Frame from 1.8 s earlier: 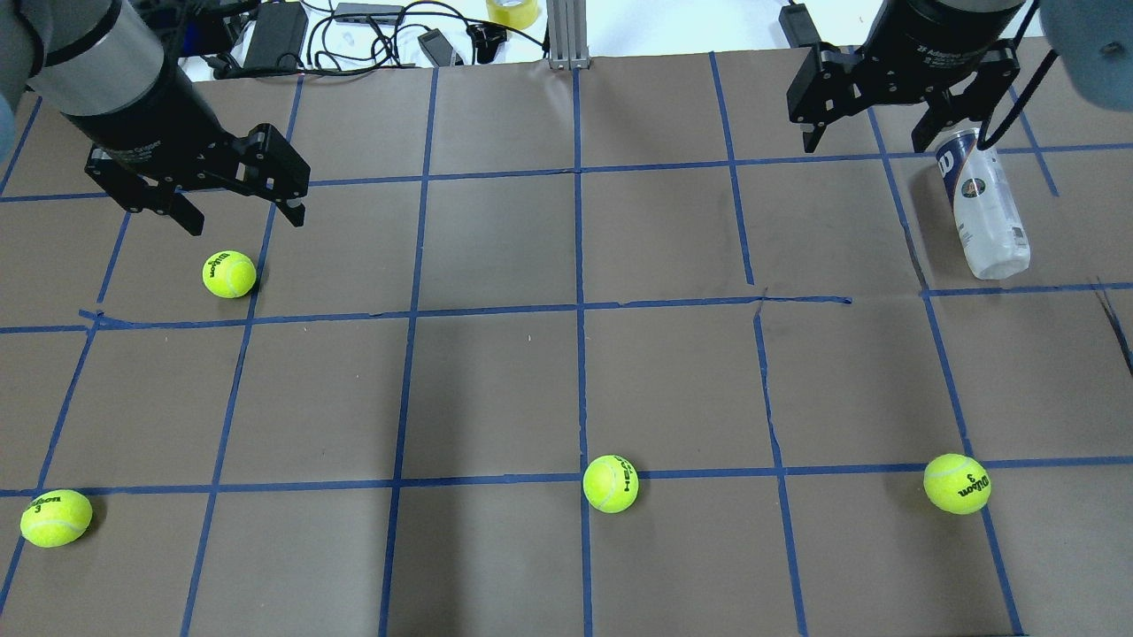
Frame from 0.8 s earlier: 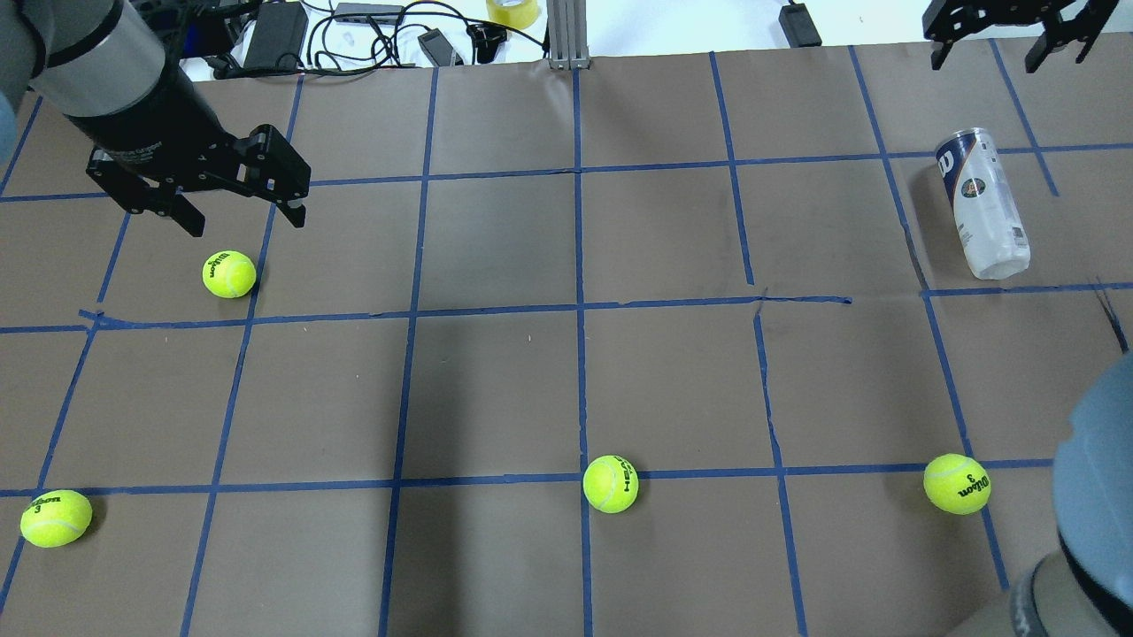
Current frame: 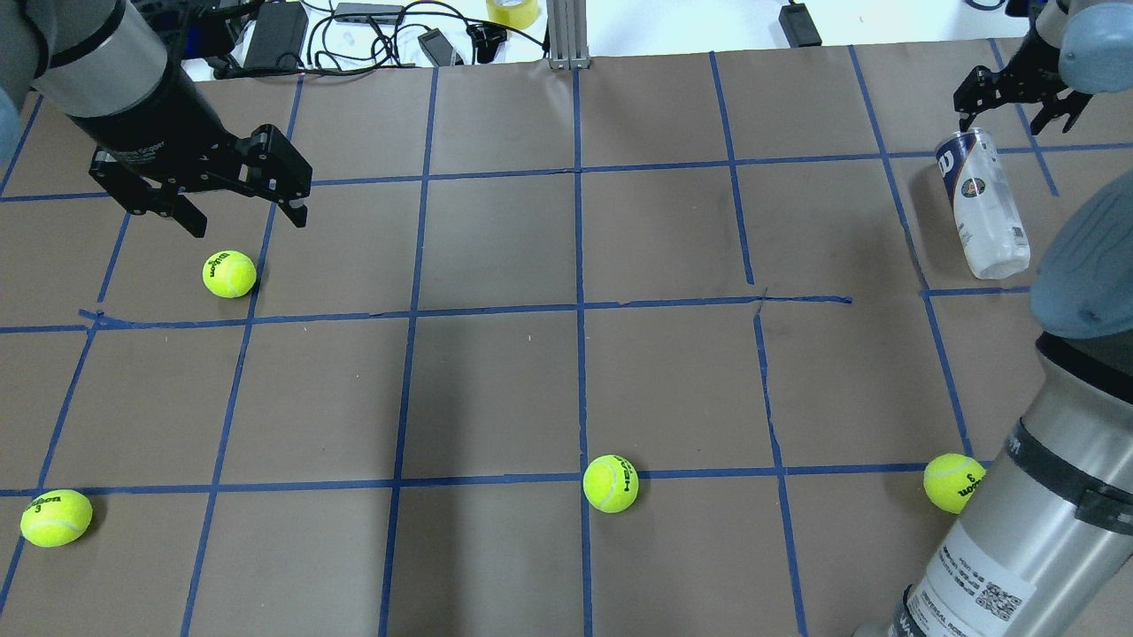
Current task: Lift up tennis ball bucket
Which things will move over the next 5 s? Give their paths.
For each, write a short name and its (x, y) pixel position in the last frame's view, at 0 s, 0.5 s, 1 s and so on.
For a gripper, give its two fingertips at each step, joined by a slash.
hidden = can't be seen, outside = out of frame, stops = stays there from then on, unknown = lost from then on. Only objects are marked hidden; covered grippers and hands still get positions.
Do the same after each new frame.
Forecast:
white and blue tennis ball can: (983, 203) (984, 203) (985, 202) (986, 194) (963, 154) (807, 137) (661, 164) (589, 208) (551, 237) (537, 252) (525, 263)
robot's left gripper: (207, 230)/(300, 220) (208, 230)/(300, 220) (205, 230)/(298, 221) (202, 230)/(295, 221) (202, 230)/(295, 221) (190, 220)/(284, 210) (162, 211)/(257, 197) stops
robot's right gripper: (965, 128)/(1031, 131) (948, 140)/(1010, 144) (939, 150)/(996, 147) (938, 149)/(987, 146) (911, 97)/(960, 85) (732, 101)/(764, 67) (568, 155)/(585, 109) (485, 236)/(490, 186) (467, 258)/(468, 207) (461, 276)/(461, 226) (442, 285)/(442, 226)

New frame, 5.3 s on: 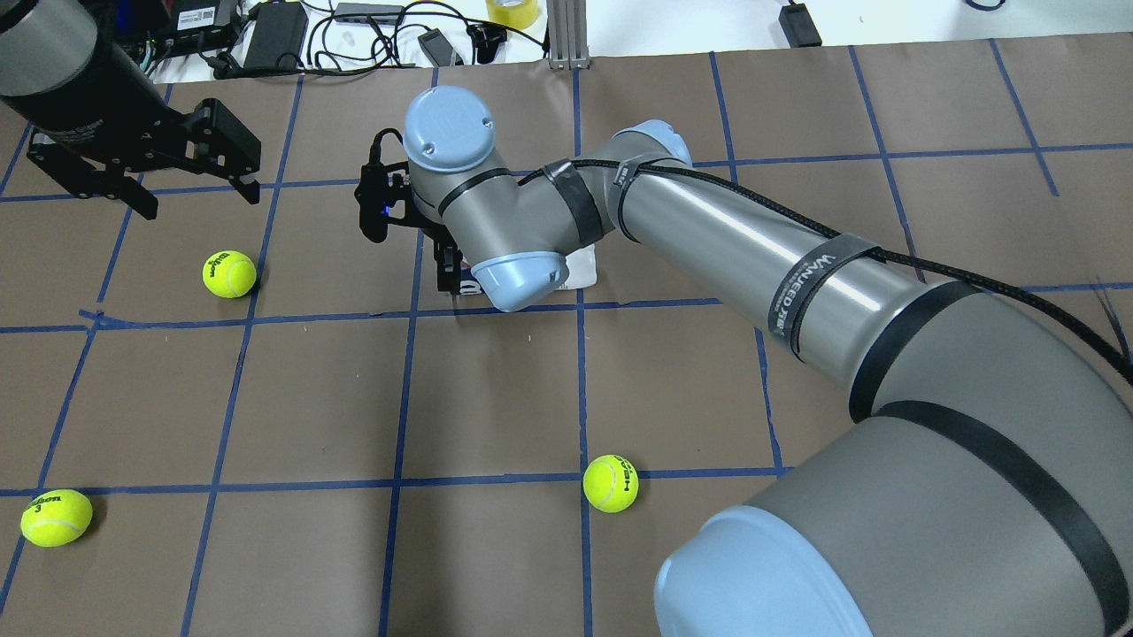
white and blue tennis ball can: (519, 267) (518, 269) (517, 270) (517, 271) (517, 271) (517, 271) (517, 271) (517, 271) (509, 258) (475, 201) (453, 173)
robot's left gripper: (158, 211)/(253, 196) (159, 217)/(254, 202) (212, 211)/(295, 193) (319, 224)/(380, 203) (389, 244)/(436, 217) (431, 259)/(471, 229) (445, 268)/(482, 234) (451, 271)/(484, 238) (465, 250)/(475, 238) (446, 163)/(449, 159) (420, 102)/(423, 100)
robot's right gripper: (448, 275)/(448, 215) (530, 202)/(540, 139) (683, 134)/(713, 76) (793, 109)/(859, 69) (816, 116)/(915, 111) (822, 123)/(931, 129) (824, 135)/(933, 139) stops

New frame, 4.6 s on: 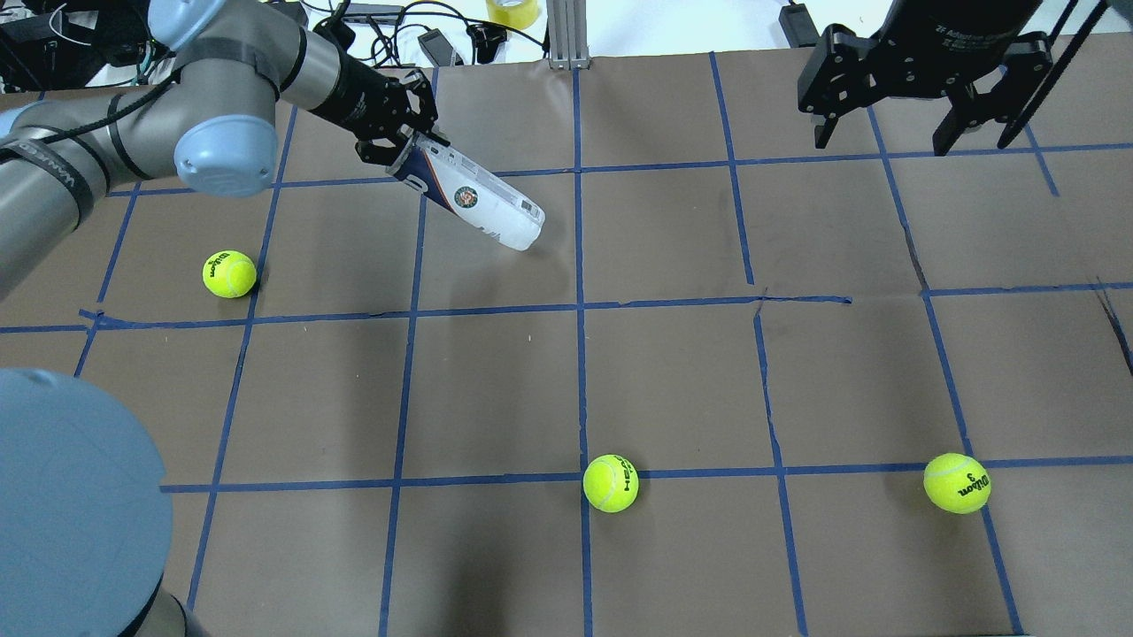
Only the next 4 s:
white and blue tennis ball can: (469, 191) (450, 169) (446, 161) (461, 172) stops
robot's left gripper: (441, 148)/(444, 145) (420, 97)/(423, 95) (448, 107)/(452, 107) (483, 133)/(487, 133) (479, 140)/(501, 139) (443, 114)/(510, 113) (304, 81)/(389, 78) (158, 131)/(251, 128) (153, 185)/(247, 176)
robot's right gripper: (823, 140)/(931, 147) (823, 141)/(931, 147) (823, 142)/(931, 149) (823, 143)/(931, 149) (823, 145)/(931, 151) (822, 145)/(930, 152) (822, 145)/(930, 153) (818, 134)/(925, 141) (816, 115)/(922, 122)

